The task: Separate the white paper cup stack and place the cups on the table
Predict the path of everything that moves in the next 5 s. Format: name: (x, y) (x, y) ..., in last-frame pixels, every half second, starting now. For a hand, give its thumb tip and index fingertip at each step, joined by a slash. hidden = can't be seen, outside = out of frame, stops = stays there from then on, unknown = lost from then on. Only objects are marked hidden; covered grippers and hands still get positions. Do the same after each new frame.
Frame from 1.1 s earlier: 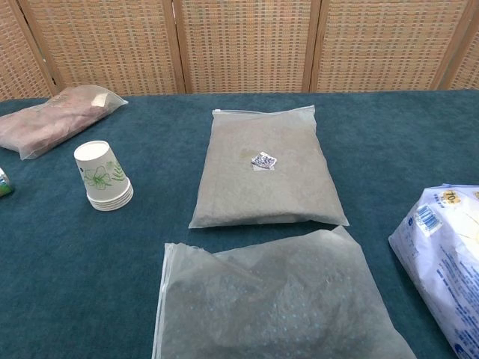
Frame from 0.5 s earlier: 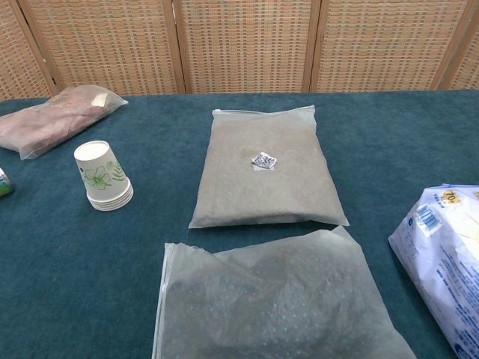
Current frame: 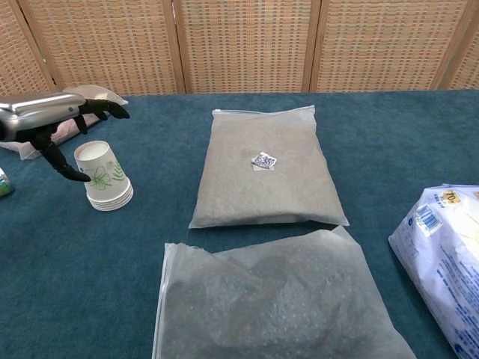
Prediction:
white paper cups with green flower: (103, 173) (102, 172) (101, 171) (119, 138) (168, 84) (229, 71) (261, 70) (284, 70) (296, 69) (298, 67) (301, 67)
white paper cups with blue flower: (105, 178) (104, 177) (103, 176) (124, 144) (179, 85) (240, 71) (272, 70) (295, 70) (307, 69) (309, 67) (312, 67)
left robot hand: (91, 179)/(129, 117) (105, 182)/(130, 141) (104, 181)/(115, 153) (119, 140)/(120, 114) (165, 67)/(162, 58) (226, 51)/(220, 51) (259, 50)/(253, 51) (283, 50)/(276, 51) (295, 48)/(288, 50) (296, 47)/(290, 49) (300, 46)/(293, 49)
right robot hand: outside outside outside outside outside outside (382, 60)/(356, 9) (341, 62)/(321, 21) (340, 53)/(333, 24) (342, 47)/(342, 31) (345, 49)/(343, 36)

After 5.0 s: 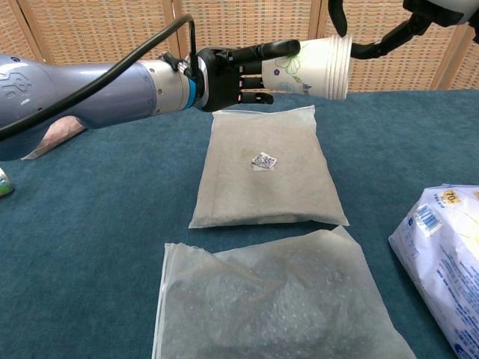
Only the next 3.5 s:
white paper cups with green flower: (301, 67) (301, 66) (286, 67) (229, 79) (143, 103) (100, 142) (64, 191) (22, 229)
white paper cups with blue flower: (312, 67) (314, 66) (331, 64) (366, 80) (398, 125) (420, 152) (432, 181) (443, 187)
left robot hand: (300, 46)/(293, 49) (300, 47)/(293, 50) (284, 49)/(278, 51) (226, 65)/(222, 61) (143, 97)/(144, 80) (99, 140)/(105, 119) (88, 143)/(106, 92) outside
right robot hand: (345, 49)/(343, 36) (347, 45)/(346, 36) (365, 42)/(363, 33) (399, 57)/(397, 49) (426, 103)/(424, 97) (437, 132)/(434, 129) (441, 116)/(404, 84) outside

